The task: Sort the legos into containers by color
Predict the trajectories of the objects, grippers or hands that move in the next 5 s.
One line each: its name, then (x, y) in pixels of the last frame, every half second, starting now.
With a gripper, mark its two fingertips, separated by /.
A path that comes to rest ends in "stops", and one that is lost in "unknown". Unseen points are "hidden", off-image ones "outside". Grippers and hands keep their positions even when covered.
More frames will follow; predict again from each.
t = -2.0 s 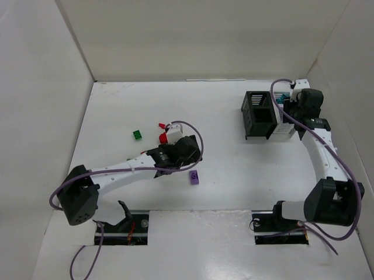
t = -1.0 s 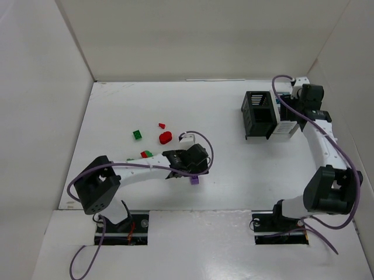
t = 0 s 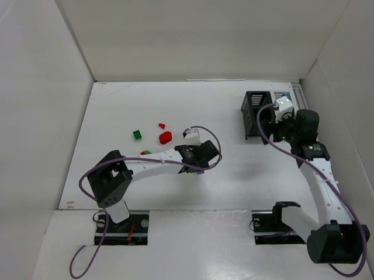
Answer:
purple lego brick: (200, 170) hidden (201, 132) (198, 127) (195, 124) (222, 116) hidden (290, 118) (290, 118) hidden hidden
robot's left gripper: (196, 165)/(203, 164) (192, 136)/(197, 131) (194, 128)/(198, 123) (192, 128)/(196, 123) (191, 127)/(195, 123) (176, 139)/(192, 124) (146, 148)/(162, 133) (135, 156)/(151, 140) (131, 157)/(145, 142) (130, 142)/(142, 129) (131, 140)/(139, 132)
robot's right gripper: (258, 130)/(275, 122) (220, 135)/(231, 122) (200, 141)/(203, 126) (195, 136)/(199, 124) (191, 131)/(192, 128) (216, 122)/(218, 119) (278, 105)/(284, 103) (287, 113)/(293, 112) (282, 116)/(296, 113) (279, 111)/(299, 105) (276, 106)/(298, 100)

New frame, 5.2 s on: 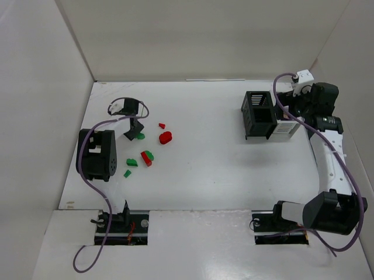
square green lego brick: (140, 136) (143, 135) (168, 127) (180, 123) (183, 123) (183, 122) (185, 121) hidden hidden hidden hidden
robot's left gripper: (133, 137)/(138, 132) (138, 135)/(141, 132) (163, 119)/(166, 116) (177, 121)/(179, 117) (176, 119)/(178, 116) (175, 119)/(178, 116) (162, 128)/(176, 112) (136, 148)/(151, 132) (124, 169)/(137, 151) (126, 172)/(138, 156) (130, 164)/(134, 158)
robot's right gripper: (274, 107)/(295, 101) (261, 115)/(279, 107) (205, 128)/(216, 112) (180, 132)/(189, 117) (175, 131)/(181, 120) (175, 129)/(178, 122) (182, 125)/(184, 119) (235, 98)/(242, 95) (256, 100)/(262, 97) (254, 101)/(267, 95) (255, 100)/(270, 93)

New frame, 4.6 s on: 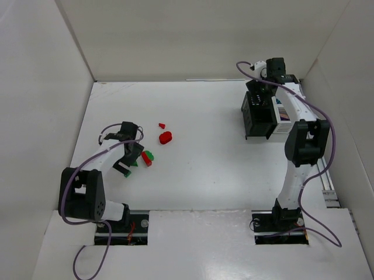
rounded green lego brick: (132, 163) (134, 160) (143, 149) (160, 131) (169, 126) (169, 121) (184, 112) (223, 92) hidden hidden hidden
small green lego brick: (127, 173) (133, 170) (137, 169) (137, 169) (137, 169) hidden (137, 169) stops
robot's left gripper: (128, 171)/(138, 156) (131, 163)/(134, 159) (143, 145)/(146, 141) (158, 131)/(160, 127) (169, 126)/(170, 123) (169, 124)/(171, 121) (167, 134)/(176, 118) (143, 141)/(158, 124) (133, 162)/(146, 147) (133, 170)/(145, 155) (130, 176)/(137, 165)
robot's right gripper: (254, 101)/(267, 94) (255, 100)/(270, 92) (218, 125)/(227, 113) (179, 139)/(182, 124) (168, 135)/(172, 121) (167, 127)/(169, 121) (172, 123)/(174, 117) (235, 98)/(240, 95) (255, 98)/(261, 96) (254, 103)/(267, 97) (258, 100)/(272, 94)

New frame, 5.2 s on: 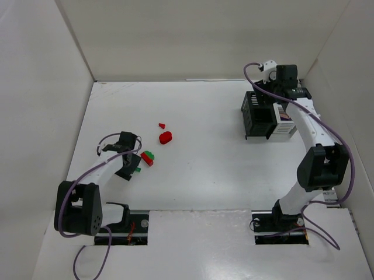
small green lego brick: (137, 169) (143, 162) (157, 146) (168, 132) (173, 128) (173, 123) (179, 117) (214, 100) hidden hidden hidden
robot's left gripper: (130, 176)/(135, 166) (133, 170)/(135, 167) (148, 139)/(149, 136) (165, 128)/(167, 126) (169, 125)/(171, 123) (169, 122)/(171, 120) (167, 126)/(176, 115) (153, 129)/(168, 113) (146, 142)/(162, 129) (141, 153)/(157, 139) (139, 156)/(155, 143)
robot's right gripper: (258, 100)/(273, 94) (255, 106)/(270, 100) (210, 123)/(219, 109) (172, 141)/(176, 124) (170, 130)/(176, 116) (170, 125)/(171, 124) (171, 124)/(172, 122) (212, 104)/(213, 103) (261, 89)/(263, 88) (260, 100)/(264, 98) (257, 102)/(268, 97)

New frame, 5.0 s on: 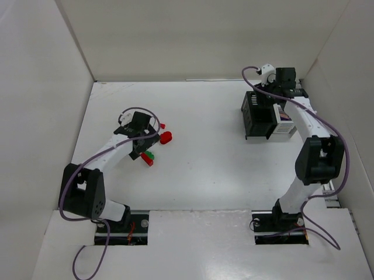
rounded red lego brick: (165, 138) (165, 138) (166, 138) (168, 138) hidden (265, 107) (266, 110) (259, 120) stops
robot's left gripper: (140, 154)/(156, 141) (156, 138)/(175, 134) (162, 135)/(177, 135) (165, 137)/(175, 137) (224, 107)/(235, 110) (254, 109)/(264, 112) (260, 106)/(269, 109) (252, 105)/(271, 110) (164, 115)/(184, 108) (133, 171)/(148, 153) (130, 172)/(144, 154)
robot's right gripper: (257, 102)/(268, 97) (247, 106)/(262, 95) (248, 104)/(265, 92) (250, 106)/(267, 95) (276, 112)/(302, 109) (294, 117)/(321, 120) (295, 117)/(322, 121) (294, 117)/(321, 120) (235, 117)/(254, 103) (175, 120)/(183, 107) (159, 128)/(165, 118)

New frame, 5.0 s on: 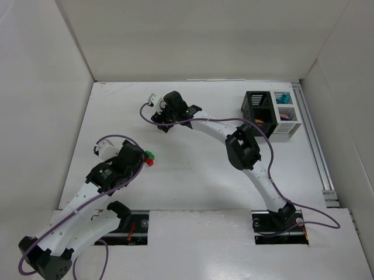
tiny red lego piece: hidden hidden (162, 126) (176, 113) hidden hidden hidden hidden hidden hidden hidden
joined red and green lego bricks: (148, 158) (148, 158) (148, 158) (148, 158) hidden hidden hidden hidden hidden (191, 144) (196, 139)
robot's left gripper: (130, 172)/(144, 154) (129, 171)/(142, 153) (129, 173)/(143, 154) (135, 174)/(148, 156) (143, 171)/(157, 155) (144, 169)/(157, 157) (146, 163)/(157, 155) (147, 166)/(154, 162) (151, 164)/(155, 162) (187, 151)/(192, 152) (192, 144)/(196, 146)
robot's right gripper: (159, 128)/(165, 118) (162, 127)/(164, 123) (162, 127)/(164, 124) (187, 110)/(189, 107) (251, 110)/(254, 108) (261, 116)/(265, 115) (257, 118)/(274, 113) (258, 119)/(274, 114) (253, 117)/(269, 111) (211, 138)/(217, 122) (198, 149)/(201, 134)

